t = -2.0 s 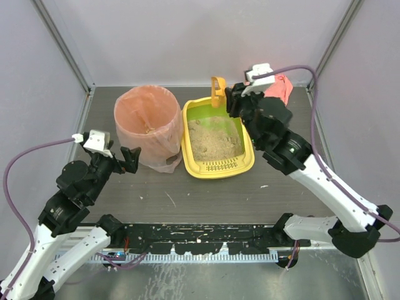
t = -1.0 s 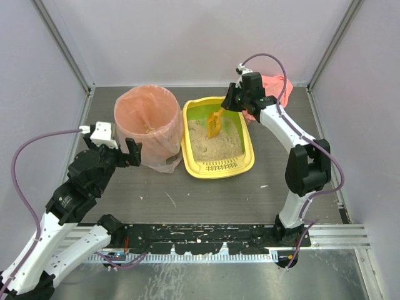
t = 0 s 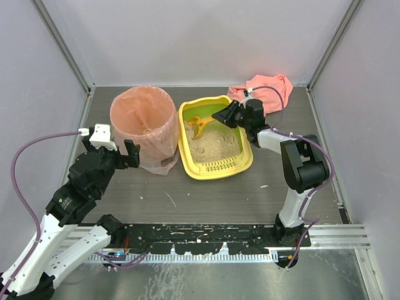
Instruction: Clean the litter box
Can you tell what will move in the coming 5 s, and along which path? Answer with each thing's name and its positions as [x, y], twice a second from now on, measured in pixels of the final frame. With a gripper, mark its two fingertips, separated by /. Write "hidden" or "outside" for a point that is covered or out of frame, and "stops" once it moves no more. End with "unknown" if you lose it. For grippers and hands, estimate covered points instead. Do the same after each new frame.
orange slotted litter scoop: [201, 124] [203, 124] [205, 125] [212, 122] [220, 122] [219, 123] [217, 123] [220, 123] [218, 122] [212, 110] [179, 89]
robot's right gripper: [212, 116]/[214, 118] [214, 117]/[216, 119] [222, 118]/[224, 120] [236, 116]/[237, 119] [250, 121]/[250, 123] [250, 122]/[249, 125] [246, 121]/[246, 124] [248, 122]/[248, 124] [247, 122]/[247, 124] [247, 106]/[247, 108] [204, 79]/[206, 80]

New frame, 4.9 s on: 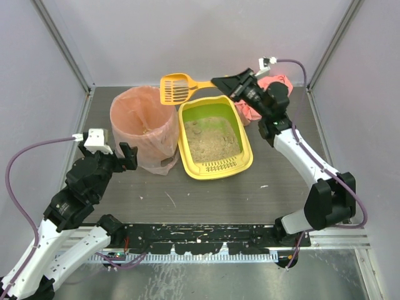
orange slotted litter scoop: [182, 88] [166, 94] [194, 82] [219, 98] [217, 121] [212, 121] [204, 123] [201, 125] [205, 124] [214, 121] [218, 121]
robot's right gripper: [213, 80]/[214, 82] [175, 88]/[178, 86] [190, 80]/[194, 77] [230, 84]/[235, 84] [222, 104]/[226, 104] [220, 104]/[224, 105] [215, 111]/[218, 113] [214, 116]/[217, 119] [223, 115]/[225, 117] [238, 115]/[239, 118] [245, 121]/[245, 124]

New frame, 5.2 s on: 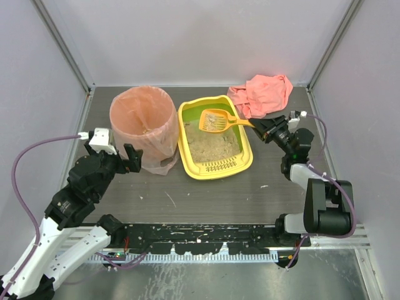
orange slotted litter scoop: [219, 121] [217, 128] [220, 129] [218, 131] [198, 116] [179, 101] [167, 91] [167, 88] [168, 85] [221, 93] [230, 129]
robot's left gripper: [116, 148]/[141, 149] [120, 147]/[145, 149] [121, 147]/[146, 148] [121, 146]/[145, 148] [114, 147]/[138, 147] [103, 152]/[128, 149] [102, 156]/[126, 153] [103, 157]/[127, 153] [104, 157]/[128, 153] [112, 155]/[136, 153] [113, 154]/[137, 153]
robot's right gripper: [250, 119]/[249, 122] [248, 125]/[247, 128] [249, 126]/[249, 129] [247, 127]/[247, 130] [253, 121]/[253, 124] [225, 85]/[225, 87] [186, 81]/[189, 82] [160, 86]/[164, 82] [171, 83]/[175, 79] [220, 88]/[225, 86] [215, 117]/[219, 115]

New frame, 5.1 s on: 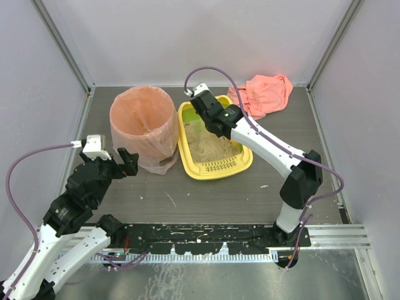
orange slotted litter scoop: [233, 139] [231, 139] [223, 138] [222, 135] [216, 138] [212, 141] [212, 138] [219, 134] [221, 130] stops
robot's right gripper: [217, 121]/[221, 118] [218, 124]/[222, 121] [218, 123]/[222, 121] [224, 120]/[228, 120] [228, 125]/[231, 127] [226, 130]/[228, 132] [229, 131]/[231, 133] [244, 126]/[245, 128] [252, 127]/[251, 129] stops

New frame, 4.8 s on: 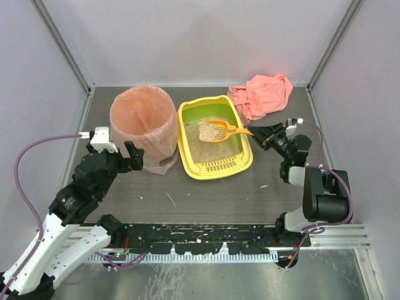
orange slotted litter scoop: [220, 131] [221, 129] [222, 127] [221, 127] [219, 127] [221, 127] [223, 127] [223, 128] [215, 125] [189, 115] [162, 106]
robot's left gripper: [118, 150]/[142, 149] [118, 149]/[142, 149] [118, 149]/[142, 149] [117, 149]/[141, 149] [117, 150]/[141, 149] [117, 150]/[141, 149] [115, 150]/[140, 149] [115, 150]/[139, 150] [113, 151]/[137, 150] [110, 151]/[135, 150] [107, 154]/[132, 152]
robot's right gripper: [250, 127]/[249, 130] [249, 127]/[249, 129] [250, 125]/[250, 127] [250, 124]/[249, 126] [250, 124]/[250, 126] [251, 124]/[251, 127] [252, 126]/[253, 128] [252, 125]/[252, 127] [253, 124]/[253, 127] [251, 107]/[251, 109] [190, 85]/[192, 86]

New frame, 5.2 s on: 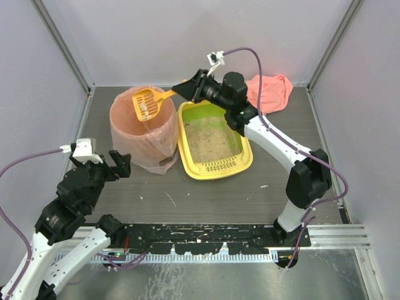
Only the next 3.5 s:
orange slotted litter scoop: [151, 102] [152, 102] [164, 94] [223, 113] [224, 133] [224, 148] [225, 152] [225, 152]
robot's right gripper: [174, 87]/[176, 87] [157, 101]/[160, 97] [177, 91]/[181, 87] [237, 120]/[242, 120] [235, 137]/[240, 138] [248, 137]/[266, 143] [287, 129]/[313, 136] unknown

